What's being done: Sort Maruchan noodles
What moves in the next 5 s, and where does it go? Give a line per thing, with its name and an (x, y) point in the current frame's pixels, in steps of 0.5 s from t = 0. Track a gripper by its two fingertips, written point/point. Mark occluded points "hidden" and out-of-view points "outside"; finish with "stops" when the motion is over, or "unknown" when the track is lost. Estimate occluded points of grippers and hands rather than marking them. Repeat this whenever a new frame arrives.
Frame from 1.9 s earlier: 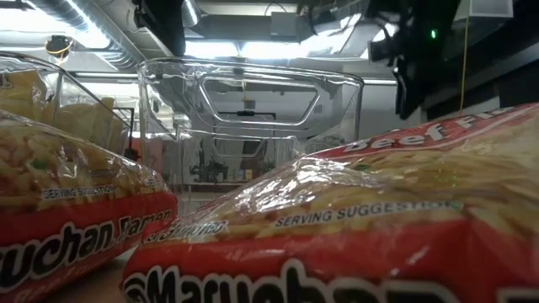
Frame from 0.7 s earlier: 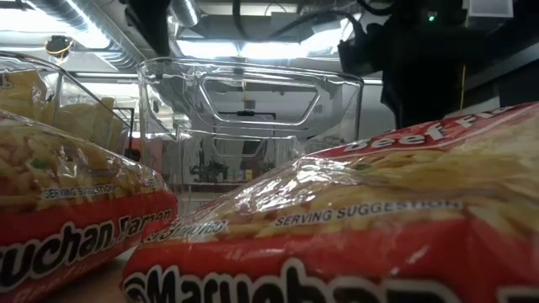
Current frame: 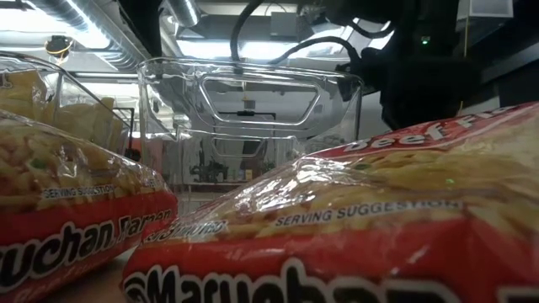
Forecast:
robot's left gripper: (157, 58)/(157, 56) (159, 58)/(159, 56) (159, 58)/(159, 56) (159, 58)/(159, 56) (159, 58)/(159, 56) (159, 58)/(160, 56) (159, 58)/(160, 56) (161, 57)/(162, 55) (161, 56)/(162, 54) (163, 54)/(164, 52) (166, 53)/(167, 50)
robot's right gripper: (408, 184)/(406, 182) (391, 143)/(391, 143) (418, 132)/(417, 133) (405, 168)/(405, 168) (400, 188)/(402, 188) (384, 165)/(384, 165) (398, 103)/(398, 105) (445, 129)/(437, 135) (455, 180)/(449, 178) (448, 165)/(448, 165) (453, 115)/(453, 115)

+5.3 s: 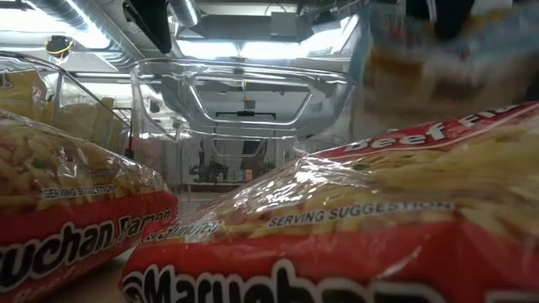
yellow and blue ramen packet: (446, 76) (408, 45) (438, 95) (417, 125) hidden hidden hidden hidden hidden hidden hidden
robot's left gripper: (166, 53)/(167, 50) (168, 52)/(169, 50) (168, 52)/(169, 49) (169, 52)/(170, 49) (169, 52)/(170, 49) (170, 52)/(170, 49) (170, 52)/(170, 49) (170, 52)/(170, 49) (170, 52)/(170, 49) (60, 39)/(54, 33) outside
robot's right gripper: (447, 40)/(447, 40) (412, 30)/(412, 30) (441, 80)/(441, 80) (424, 124)/(424, 124) (419, 148)/(420, 147) (430, 158)/(434, 157) (442, 158)/(447, 159) (432, 146)/(438, 149) (496, 24)/(498, 50) outside outside

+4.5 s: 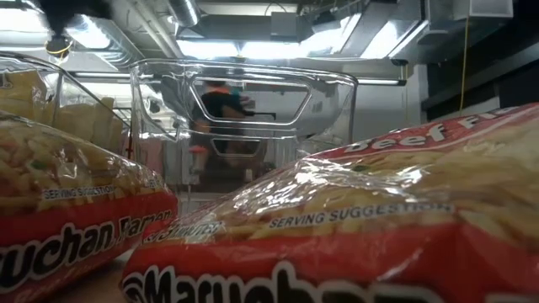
yellow and blue ramen packet: hidden hidden hidden hidden hidden hidden hidden hidden (126, 10) (251, 29) (324, 66)
robot's left gripper: (60, 39)/(54, 33) outside outside outside outside outside outside outside outside (245, 5)/(245, 5) (310, 44)/(310, 44)

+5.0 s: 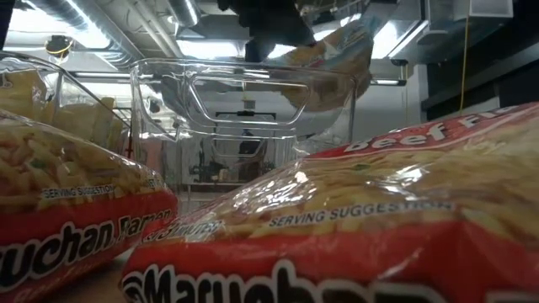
yellow and blue ramen packet: (324, 66) (365, 56) (406, 45) (414, 33) (418, 22) (410, 12) (404, 21) (408, 45) (416, 72) (420, 96) (403, 82)
robot's left gripper: (310, 44)/(310, 44) (370, 19)/(370, 19) (393, 19)/(393, 19) (400, 7)/(400, 7) outside outside outside outside (354, 4)/(357, 0) (249, 13)/(251, 10) outside
robot's right gripper: outside outside outside/(474, 17) (462, 9)/(466, 34) (458, 0)/(461, 27) (432, 3)/(438, 29) (411, 16)/(414, 29) (412, 28)/(412, 28) (414, 42)/(414, 42) (401, 67)/(401, 67) (384, 46)/(384, 46)

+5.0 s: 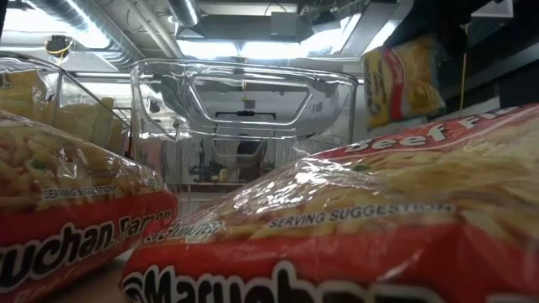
yellow and blue ramen packet: (403, 82) (402, 94) (405, 104) (404, 112) (403, 115) (403, 123) (409, 127) (412, 131) (414, 132) (416, 133) (418, 133)
robot's right gripper: (384, 46)/(384, 46) (385, 62)/(385, 62) (401, 83)/(401, 83) (398, 93)/(398, 93) (395, 98)/(395, 98) (410, 122)/(410, 122) (431, 130)/(431, 131) (450, 136)/(457, 138) (470, 128)/(477, 131) (433, 87)/(441, 99) (443, 134)/(450, 140)

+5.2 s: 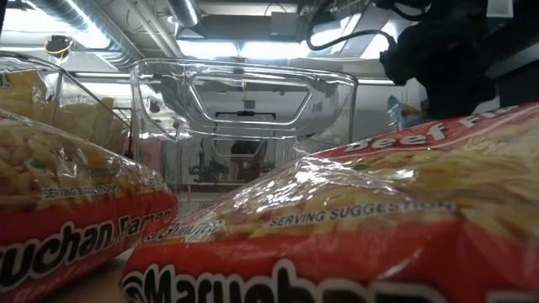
yellow and blue ramen packet: (419, 133) (424, 141) (421, 143) (417, 142) (413, 141) hidden (413, 151) hidden hidden (400, 153) (400, 153)
robot's right gripper: (437, 137)/(445, 143) (457, 154)/(469, 158) (442, 162)/(453, 163) (424, 108)/(432, 111) (394, 111)/(403, 113) (417, 131)/(424, 133) (404, 90)/(410, 95) (353, 94)/(359, 104) (320, 135)/(329, 140) (333, 145)/(342, 146) (295, 102)/(304, 112)

